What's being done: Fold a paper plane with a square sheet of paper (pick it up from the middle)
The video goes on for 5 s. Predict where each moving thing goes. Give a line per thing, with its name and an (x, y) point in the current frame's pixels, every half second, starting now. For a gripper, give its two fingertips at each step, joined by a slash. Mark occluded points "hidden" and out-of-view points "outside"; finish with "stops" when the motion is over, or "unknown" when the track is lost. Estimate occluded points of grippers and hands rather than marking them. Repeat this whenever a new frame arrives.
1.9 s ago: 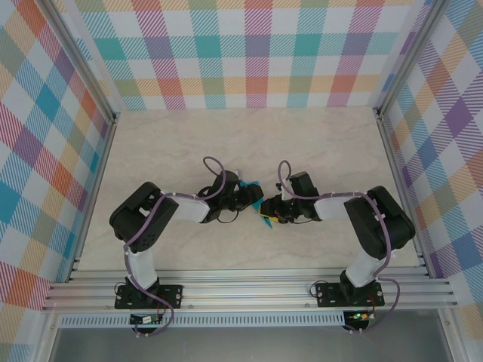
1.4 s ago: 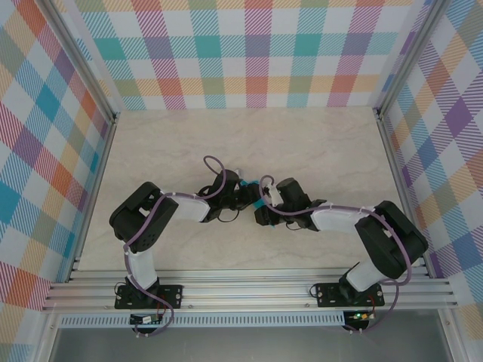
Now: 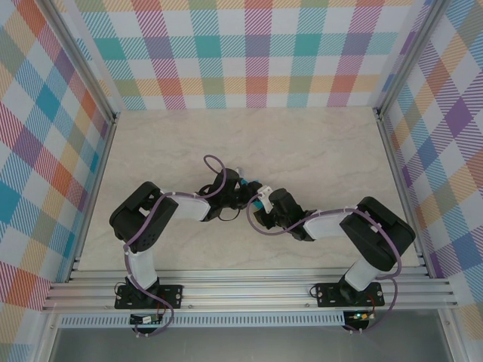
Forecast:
robot's left gripper: (256, 197)/(265, 192) (253, 198)/(262, 191) (243, 190)/(254, 183) (239, 197)/(251, 190) (242, 200)/(253, 194) (244, 204)/(255, 198) (239, 202)/(255, 192) (235, 202)/(249, 187) (237, 204)/(242, 199) (241, 200)/(241, 200) (242, 201)/(242, 201)
robot's right gripper: (256, 212)/(262, 208) (259, 210)/(259, 210) (258, 213)/(258, 213) (259, 213)/(259, 213) (257, 211)/(257, 211) (258, 212)/(258, 212) (262, 210)/(262, 210) (257, 214)/(258, 214) (256, 216)/(257, 215) (255, 223)/(259, 219) (256, 221)/(259, 217)

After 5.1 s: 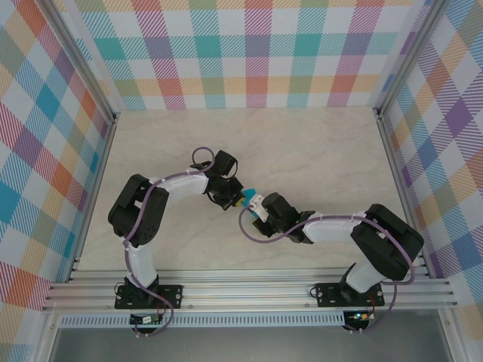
robot's left gripper: (242, 201)/(242, 201) (242, 201)/(242, 201) (241, 201)/(241, 201) (223, 195)/(238, 183) (218, 202)/(234, 191) (228, 206)/(240, 198) (246, 203)/(251, 199) (251, 202)/(256, 198) (248, 194)/(254, 189) (249, 206)/(255, 202) (251, 206)/(257, 202)

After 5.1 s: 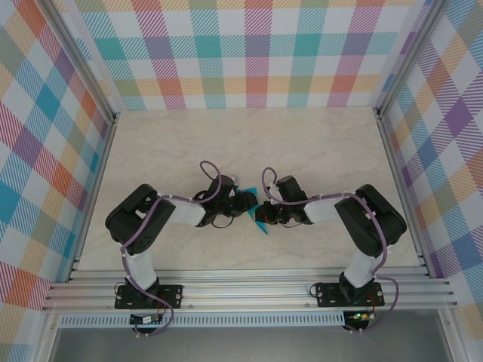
robot's right gripper: (255, 217)/(256, 218) (256, 220)/(260, 221) (259, 222)/(260, 222) (259, 227)/(259, 227) (260, 227)/(263, 228) (264, 228)/(265, 228) (262, 225)/(268, 226) (261, 229)/(267, 228) (263, 229)/(268, 228) stops

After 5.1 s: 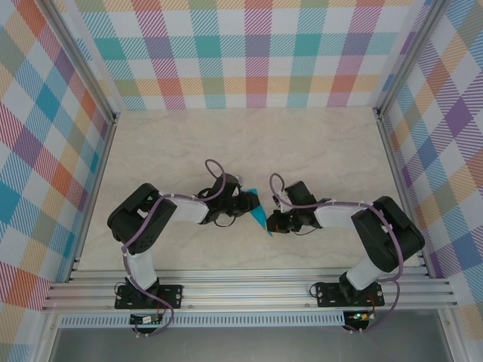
robot's right gripper: (267, 228)/(267, 228) (267, 229)/(268, 229) (267, 230)/(270, 231) (270, 233)/(270, 233) (270, 235)/(272, 236) (270, 235)/(274, 236) (264, 220)/(265, 220) (261, 227)/(262, 227) (263, 230)/(264, 230) (268, 237)/(269, 238) (266, 228)/(268, 229)

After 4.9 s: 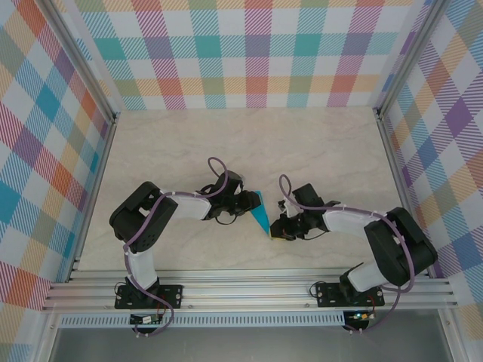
robot's left gripper: (254, 207)/(260, 204) (254, 207)/(260, 204) (254, 206)/(262, 203) (254, 198)/(262, 195) (253, 205)/(260, 202) (250, 200)/(257, 198) (246, 195)/(253, 192) (237, 182)/(244, 179) (252, 191)/(259, 189) (257, 199)/(263, 197) (257, 203)/(261, 201)
robot's right gripper: (269, 236)/(271, 236) (260, 221)/(262, 222) stops

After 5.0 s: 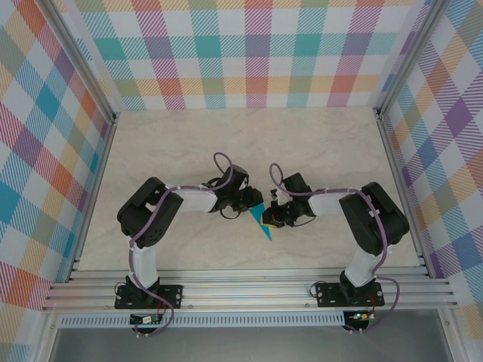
robot's left gripper: (257, 203)/(261, 201) (257, 203)/(261, 201) (257, 203)/(261, 202) (257, 203)/(261, 202) (257, 203)/(261, 202) (258, 203)/(261, 202) (255, 201)/(259, 199) (251, 196)/(255, 194) (239, 185)/(244, 183) (251, 188)/(256, 186) (256, 207)/(260, 205)
robot's right gripper: (262, 224)/(262, 224) (261, 222)/(262, 222) (259, 229)/(260, 230) (265, 237)/(266, 237) (267, 230)/(269, 230) (261, 226)/(261, 226) stops

